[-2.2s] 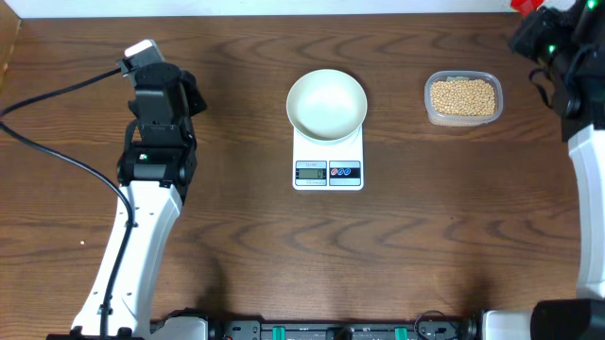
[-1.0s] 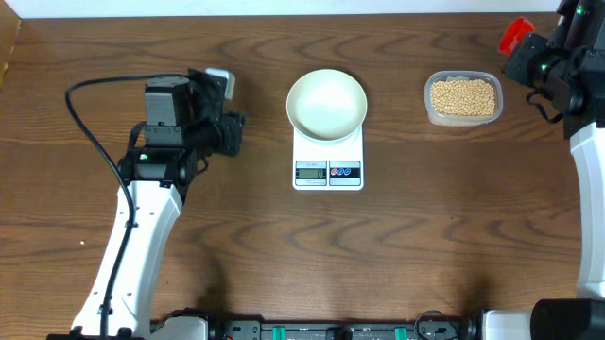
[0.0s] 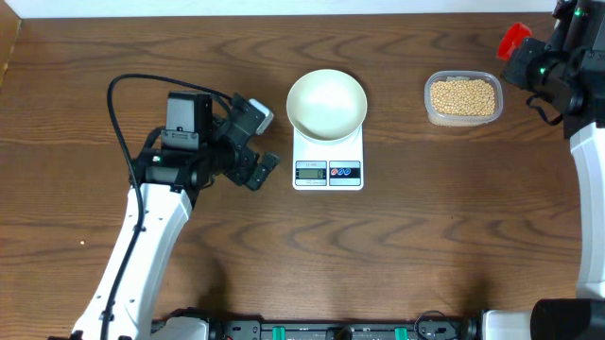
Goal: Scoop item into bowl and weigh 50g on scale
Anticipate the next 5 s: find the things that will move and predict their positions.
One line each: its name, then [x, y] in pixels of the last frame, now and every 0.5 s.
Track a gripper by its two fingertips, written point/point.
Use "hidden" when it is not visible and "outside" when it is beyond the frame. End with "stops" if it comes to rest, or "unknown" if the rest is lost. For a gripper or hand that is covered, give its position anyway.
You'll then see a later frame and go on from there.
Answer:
red measuring scoop: [517, 43] [517, 44] [515, 49] [514, 55] [513, 56] [512, 58] [509, 63] [506, 67] [503, 74] hidden hidden
robot's left gripper: [241, 131]/[277, 160] [242, 125]/[282, 156] [248, 146]/[285, 175] stops
robot's right gripper: [518, 58]/[518, 58] [518, 59]/[518, 59] [516, 64]/[516, 64] [515, 69]/[515, 69] [515, 69]/[515, 69] [514, 74]/[514, 74] [513, 75]/[513, 75] [511, 78]/[511, 78] [505, 90]/[505, 90] [489, 93]/[489, 93] [485, 98]/[485, 98]

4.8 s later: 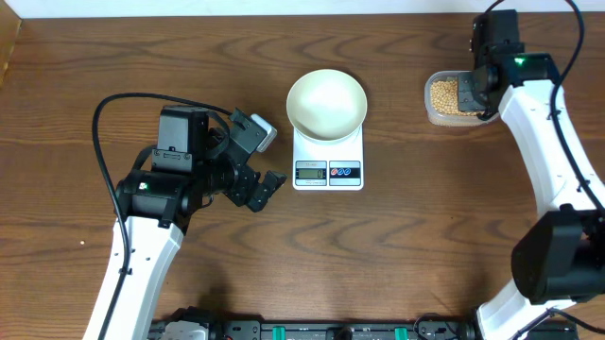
robot's right gripper: [485, 96]/[485, 96] [483, 101]/[483, 101] [468, 107]/[468, 107] [464, 108]/[464, 108] [463, 108]/[463, 108] [462, 107]/[462, 107] [480, 108]/[480, 108] [481, 110]/[481, 110] [478, 107]/[478, 107] [485, 106]/[485, 106] [493, 102]/[493, 102]

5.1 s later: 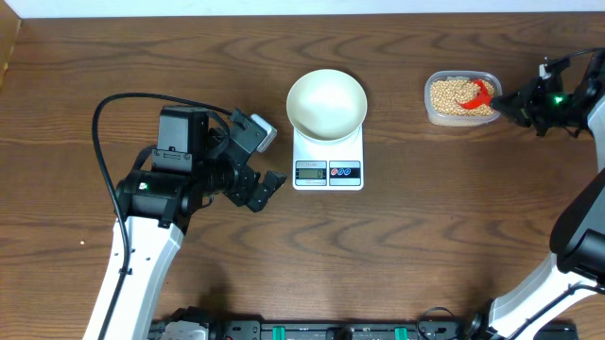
red measuring scoop: [476, 95] [478, 96] [480, 96] [482, 94] [483, 91] [490, 90] [494, 87] [471, 74] [412, 60] [359, 76] [337, 92]
robot's right gripper: [493, 103]/[493, 103] [503, 106]/[503, 106] [505, 105]/[505, 105] [504, 106]/[504, 106] [508, 103]/[508, 103] [517, 104]/[517, 104] [525, 104]/[525, 104] [500, 90]/[500, 90] [438, 75]/[438, 75] [385, 86]/[385, 86] [357, 99]/[357, 99]

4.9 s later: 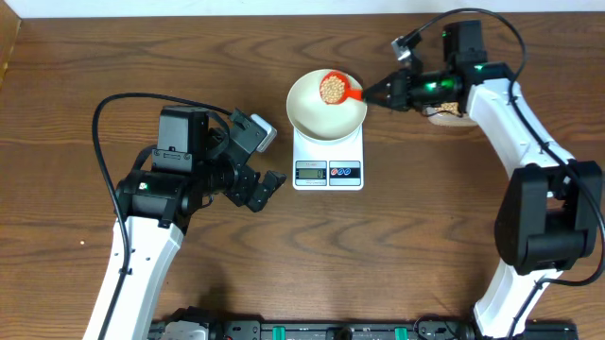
red measuring scoop: [337, 89] [335, 105] [334, 100] [335, 90] [335, 81] [335, 82] [334, 83] [357, 71] [380, 60] [411, 51] [448, 57]
robot's right gripper: [362, 96]/[362, 96] [355, 110]/[355, 110] [351, 106]/[351, 106] [348, 100]/[348, 100] [352, 94]/[352, 94] [349, 96]/[349, 96] [349, 96]/[349, 96] [361, 88]/[361, 88] [397, 70]/[397, 70] [434, 65]/[434, 65] [475, 69]/[475, 69]

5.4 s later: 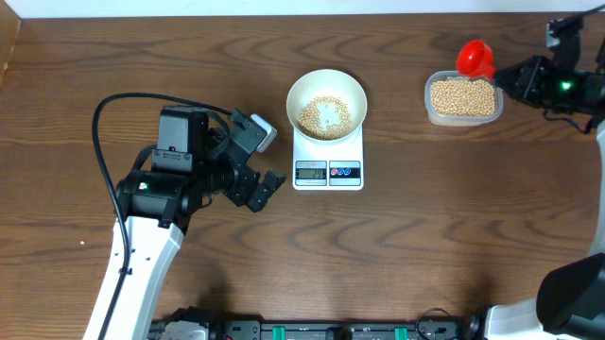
red measuring scoop: [476, 61] [505, 82] [521, 91] [499, 84] [487, 77] [483, 79] [478, 86] [481, 89] [481, 92] [477, 95] [471, 98]
robot's right gripper: [498, 77]/[498, 77] [523, 101]/[523, 101] [555, 110]/[555, 110] [507, 94]/[507, 94] [504, 91]/[504, 91] [489, 89]/[489, 89] [485, 95]/[485, 95] [487, 99]/[487, 99] [490, 100]/[490, 100] [484, 105]/[484, 105] [461, 109]/[461, 109]

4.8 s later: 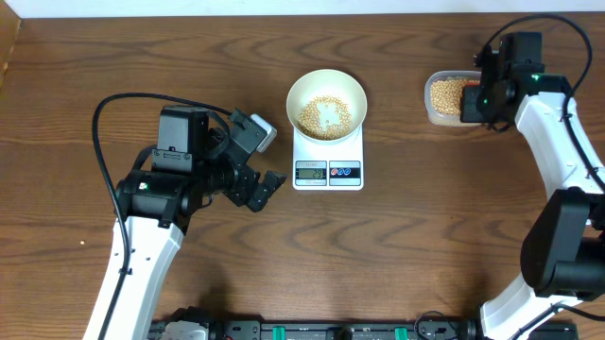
red measuring scoop: [473, 97] [468, 100] [472, 99] [479, 97] [476, 89] [467, 77] [449, 68] [397, 71] [344, 74] [338, 86] [333, 96]
robot's right gripper: [470, 108]/[470, 108] [462, 108]/[462, 108] [476, 104]/[476, 104] [492, 104]/[492, 104] [501, 104]/[501, 104] [507, 97]/[507, 97] [472, 80]/[472, 80] [413, 74]/[413, 74] [368, 87]/[368, 87] [351, 104]/[351, 104] [355, 104]/[355, 104]

